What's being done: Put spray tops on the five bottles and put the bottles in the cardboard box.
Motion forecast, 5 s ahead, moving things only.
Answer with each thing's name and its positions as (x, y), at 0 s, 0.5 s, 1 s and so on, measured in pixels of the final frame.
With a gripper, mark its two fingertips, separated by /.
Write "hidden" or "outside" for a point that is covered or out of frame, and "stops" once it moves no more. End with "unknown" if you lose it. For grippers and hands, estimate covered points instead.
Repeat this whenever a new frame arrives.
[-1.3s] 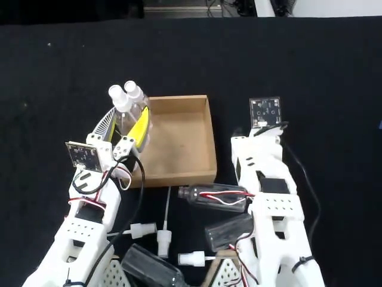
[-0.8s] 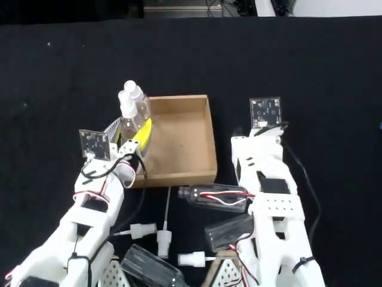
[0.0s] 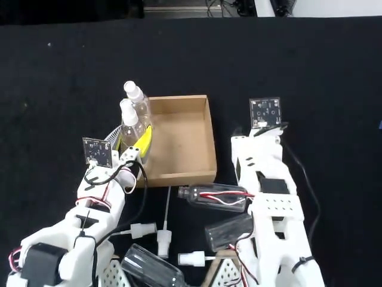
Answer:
clear bottle with spray top: (133, 131) (135, 132) (136, 133) (138, 135) (138, 136) (137, 137) (137, 139) (137, 139) (135, 138) (136, 136) (138, 130)
left gripper: (122, 125)/(150, 125) (124, 124)/(155, 126) (125, 123)/(160, 127) (127, 122)/(165, 129) (124, 120)/(162, 127) (121, 119)/(160, 125) (118, 117)/(158, 123) (117, 134)/(150, 138) (115, 150)/(139, 149) (117, 152)/(134, 149) (121, 147)/(139, 145)

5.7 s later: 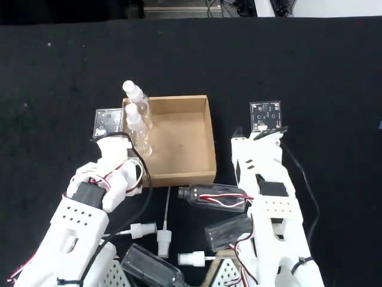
clear bottle with spray top: (138, 132) (138, 132) (138, 132) (137, 131) (137, 130) (134, 127) stops
left gripper: (120, 151)/(134, 149) (120, 152)/(133, 151) (124, 151)/(141, 149) (124, 148)/(143, 147) (124, 145)/(144, 145) (122, 142)/(143, 142) (121, 139)/(143, 140) (121, 138)/(143, 139) (121, 139)/(142, 140) (119, 143)/(137, 143) (119, 144)/(136, 145)

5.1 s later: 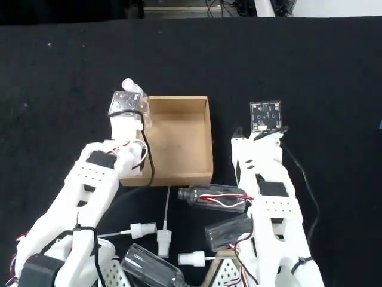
clear open bottle: (155, 268) (155, 268) (155, 268) (162, 271) (164, 274) (166, 276) (166, 278) (166, 278) (167, 278) (167, 271) (156, 227)
white spray top with tube: (165, 230) (165, 230) (165, 230) (165, 230) (165, 230) (165, 230) (165, 230) (166, 230) (173, 229) stops
left gripper: (119, 144)/(136, 145) (111, 155)/(128, 159) (118, 193)/(126, 214) (141, 235)/(135, 259) (153, 249)/(144, 275) (161, 255)/(153, 283) (161, 257)/(153, 286) (161, 258)/(152, 286) (161, 262)/(153, 286) (156, 256)/(149, 279) (136, 216)/(134, 239)
right gripper: (240, 127)/(255, 131) (240, 127)/(255, 131) (244, 127)/(260, 131) (267, 127)/(282, 132) (282, 127)/(296, 134) (294, 127)/(307, 136) stops

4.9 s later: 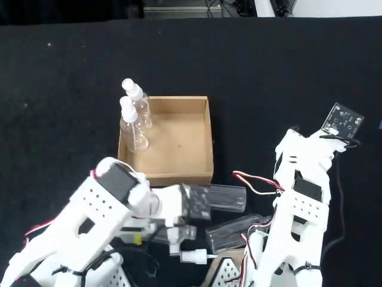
clear open bottle: (161, 231) (137, 209) (98, 199) (36, 183) (26, 188) (33, 188) (44, 191) (41, 195) (40, 199) (39, 201) (33, 205)
left gripper: (141, 219)/(138, 242) (115, 203)/(119, 226) (73, 197)/(87, 218) (22, 193)/(43, 192) (15, 199)/(38, 193) (20, 196)/(44, 189) (28, 194)/(56, 188) (26, 192)/(55, 185) (24, 191)/(56, 184) (20, 197)/(64, 190) (16, 206)/(56, 202)
right gripper: (297, 127)/(310, 136) (297, 127)/(310, 136) (297, 127)/(310, 136) (288, 124)/(301, 133) (284, 123)/(297, 132) stops

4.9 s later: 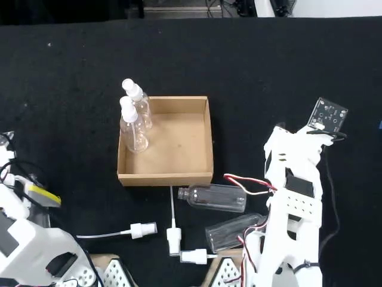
clear open bottle: (35, 206) (25, 201) (17, 201) (16, 201) (14, 202) (15, 199) (21, 193) (42, 180) (44, 166) (46, 152) (38, 148)
left gripper: (17, 206)/(60, 202) (13, 204)/(41, 199) (5, 210)/(32, 209) (5, 208)/(33, 206) (5, 206)/(33, 203) (4, 205)/(32, 202) (8, 197)/(35, 195) (29, 169)/(54, 163) (30, 156)/(56, 149) (32, 144)/(58, 136) (21, 139)/(47, 129)
right gripper: (284, 123)/(297, 132) (284, 123)/(297, 132) (284, 123)/(297, 132) (281, 122)/(295, 132) (279, 122)/(294, 131) (279, 122)/(294, 131) (279, 122)/(294, 131) (279, 123)/(294, 131) (278, 126)/(293, 134) (278, 129)/(293, 136) (236, 173)/(248, 168)

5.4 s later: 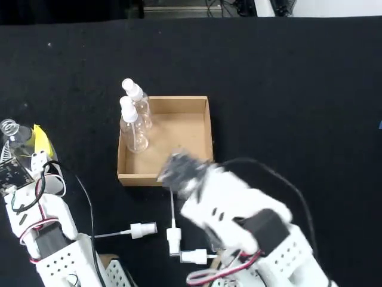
clear open bottle: (29, 146) (25, 141) (19, 143) (13, 145) (7, 147) stops
white spray top with tube: (131, 231) (131, 231) (131, 231) (131, 231) (131, 231) (128, 230) (125, 228) (123, 226) (130, 223) (176, 209) (247, 182)
left gripper: (10, 136)/(35, 124) (2, 132)/(30, 117) (2, 134)/(20, 118) (1, 136)/(11, 120) (0, 139)/(2, 121) stops
right gripper: (194, 215)/(204, 200) (150, 243)/(154, 224) (149, 243)/(152, 224) (147, 243)/(150, 224) (146, 243)/(148, 224) (142, 240)/(145, 225) (138, 238)/(141, 225) (136, 236)/(139, 225) (143, 232)/(146, 221) (189, 218)/(193, 207) (261, 190)/(267, 180)

